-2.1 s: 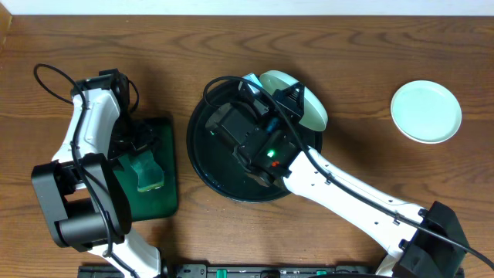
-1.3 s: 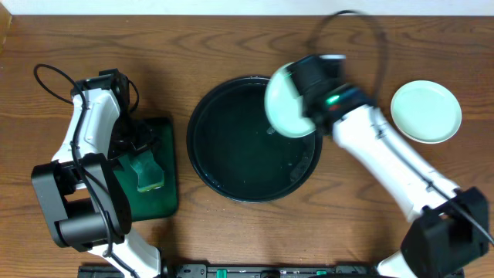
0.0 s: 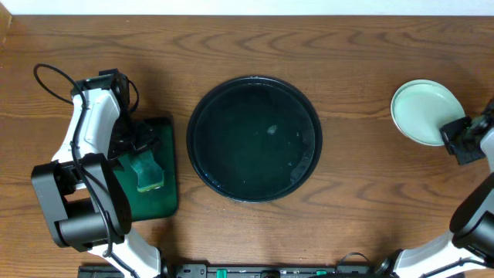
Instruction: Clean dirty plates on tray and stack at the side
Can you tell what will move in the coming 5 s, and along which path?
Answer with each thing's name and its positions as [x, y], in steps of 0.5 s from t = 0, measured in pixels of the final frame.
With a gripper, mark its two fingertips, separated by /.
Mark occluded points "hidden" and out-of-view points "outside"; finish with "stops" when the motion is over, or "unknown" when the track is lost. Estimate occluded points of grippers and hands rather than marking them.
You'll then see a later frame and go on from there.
robot's right gripper: [449, 141]/[449, 141] [440, 118]/[455, 151] [440, 103]/[460, 138] [361, 91]/[394, 108] [316, 128]/[355, 131] [315, 131]/[354, 137] [325, 81]/[371, 57] [377, 109]/[443, 80] [371, 151]/[431, 131] [367, 162]/[424, 147] [370, 160]/[426, 148]

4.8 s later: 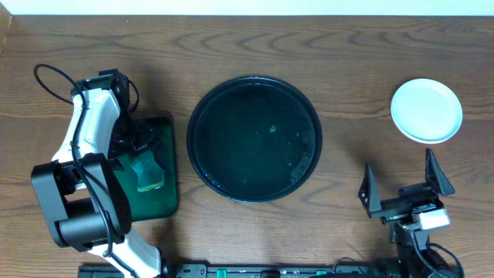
robot's left gripper: [124, 170]/[152, 155] [124, 170]/[152, 155] [124, 170]/[152, 155] [124, 170]/[152, 155] [124, 170]/[152, 155] [124, 170]/[152, 155] [124, 156]/[151, 141] [131, 28]/[153, 16] outside outside outside/[72, 92]
robot's right gripper: [368, 162]/[424, 149] [364, 154]/[414, 143] [355, 157]/[398, 150] [351, 161]/[393, 154] stops

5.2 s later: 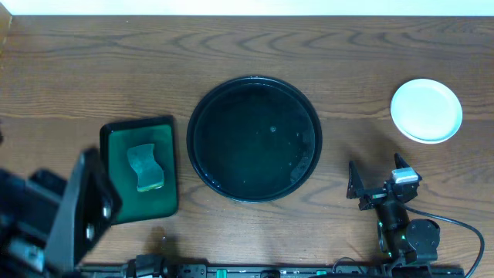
robot's left gripper: outside/[69, 149] outside/[82, 210] [21, 234]/[70, 230] [43, 238]/[84, 227] [74, 169]/[107, 157] [102, 157]/[128, 145] [114, 161]/[136, 147] [122, 169]/[143, 153] [125, 167]/[150, 153] [129, 164]/[159, 155] [129, 163]/[162, 156]

